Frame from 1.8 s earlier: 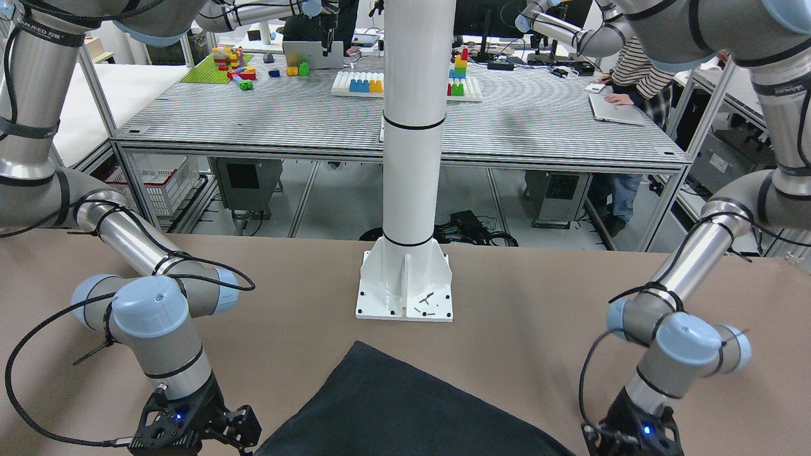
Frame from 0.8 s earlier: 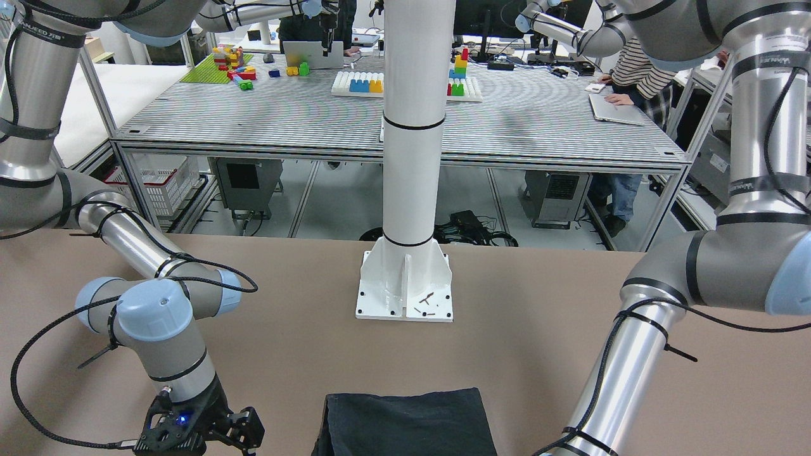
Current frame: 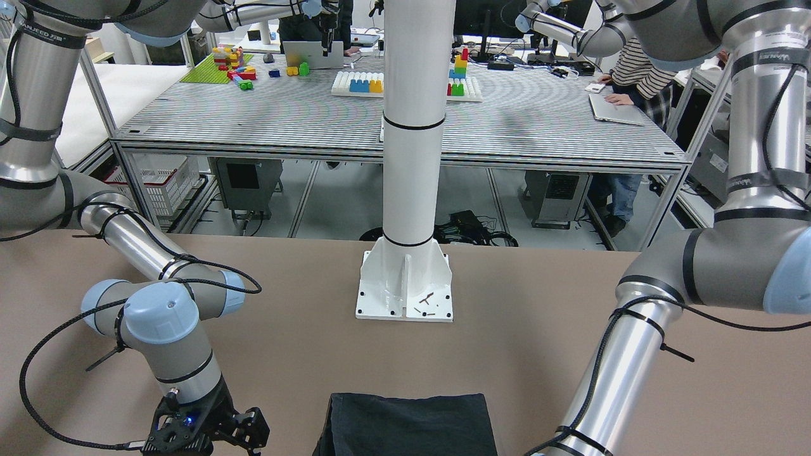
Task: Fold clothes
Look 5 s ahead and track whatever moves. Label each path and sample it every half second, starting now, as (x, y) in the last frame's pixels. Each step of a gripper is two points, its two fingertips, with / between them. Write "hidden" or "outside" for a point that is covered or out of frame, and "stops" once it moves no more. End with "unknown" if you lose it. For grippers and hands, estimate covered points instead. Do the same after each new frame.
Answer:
black garment: (407, 432) (407, 432) (407, 432) (407, 432) (407, 432) (407, 432) (407, 432) (403, 431) (396, 428) (390, 426) (388, 426)

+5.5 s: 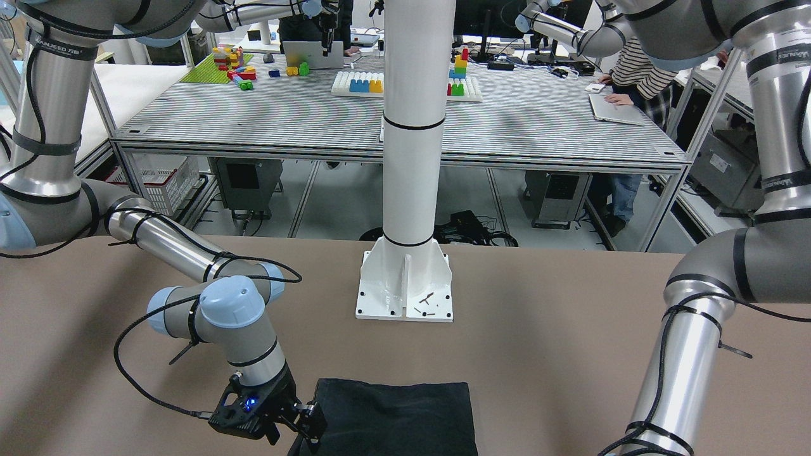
left gripper: (314, 447)/(274, 442) (319, 436)/(284, 430) (323, 424)/(294, 419) (324, 418)/(303, 414) (321, 421)/(310, 420) (322, 420)/(317, 420) (327, 413)/(321, 413) (331, 406)/(326, 407) stops

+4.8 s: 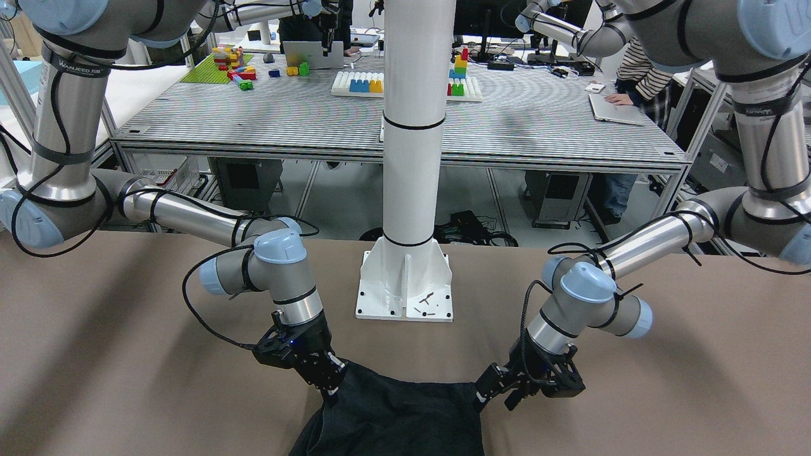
black garment: (393, 422) (393, 422) (393, 422) (393, 422) (391, 420) (391, 409) (392, 388) (396, 393) (397, 415) (391, 433) (382, 448)
left gripper: (335, 402)/(329, 403) (335, 402)/(329, 403) (335, 402)/(329, 403) (335, 402)/(329, 403) (332, 402)/(327, 403) (328, 381)/(323, 383) (326, 339)/(320, 341) (323, 341)/(317, 342) (321, 362)/(316, 364) outside outside
right gripper: (478, 407)/(509, 408) (469, 404)/(498, 403) (463, 402)/(486, 399) (464, 398)/(473, 398) (461, 389)/(466, 391) (461, 363)/(466, 366) (465, 324)/(470, 326) (479, 341)/(484, 343) (493, 377)/(498, 379) outside outside

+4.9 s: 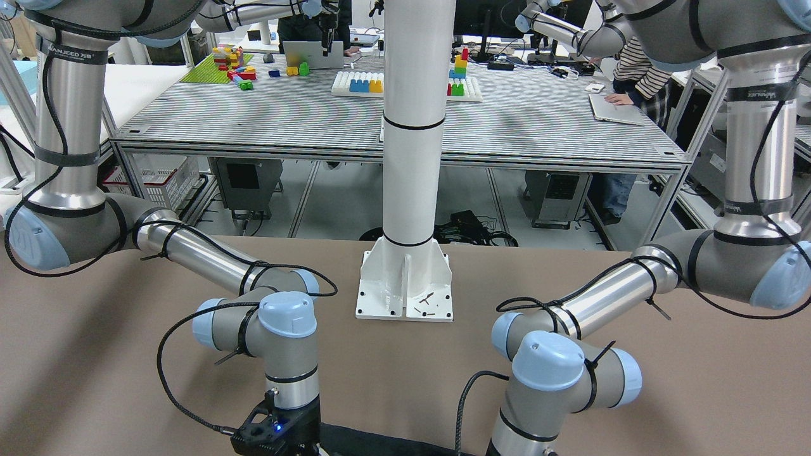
black garment: (387, 447) (369, 449) (357, 450) stops

